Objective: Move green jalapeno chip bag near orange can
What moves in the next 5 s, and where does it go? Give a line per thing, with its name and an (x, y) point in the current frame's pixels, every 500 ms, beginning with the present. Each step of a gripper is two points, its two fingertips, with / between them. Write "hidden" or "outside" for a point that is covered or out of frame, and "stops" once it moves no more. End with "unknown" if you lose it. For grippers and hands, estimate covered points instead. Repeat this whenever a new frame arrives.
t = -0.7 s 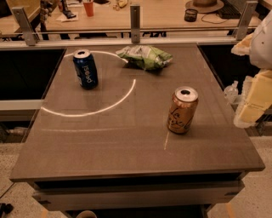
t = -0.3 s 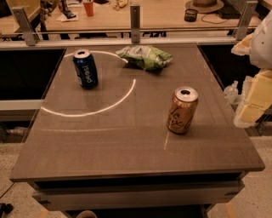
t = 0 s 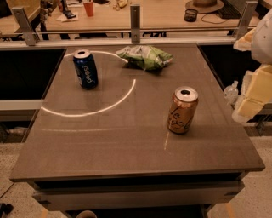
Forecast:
robot gripper with yellow fingers: (239, 119)/(239, 100) (230, 103)/(232, 88) (218, 89)/(222, 76) (205, 76)/(209, 65) (191, 63)/(197, 54) (182, 57)/(188, 48) (175, 52)/(181, 44) (166, 63)/(173, 53) (157, 72)/(164, 62) (149, 79)/(156, 68) (142, 80)/(150, 69)

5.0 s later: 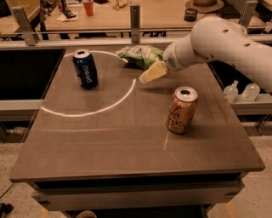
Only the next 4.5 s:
green jalapeno chip bag: (144, 57) (144, 57) (144, 57) (144, 57) (144, 57) (144, 57) (144, 57) (144, 56) (150, 59) (162, 67)
robot gripper with yellow fingers: (142, 80)/(150, 69) (137, 78)/(144, 66) (136, 73)/(143, 62) (138, 68)/(144, 58) (139, 63)/(145, 54) (145, 56)/(148, 52) (147, 54)/(149, 51) (148, 52)/(150, 49) (155, 54)/(157, 51) (166, 61)/(168, 57)

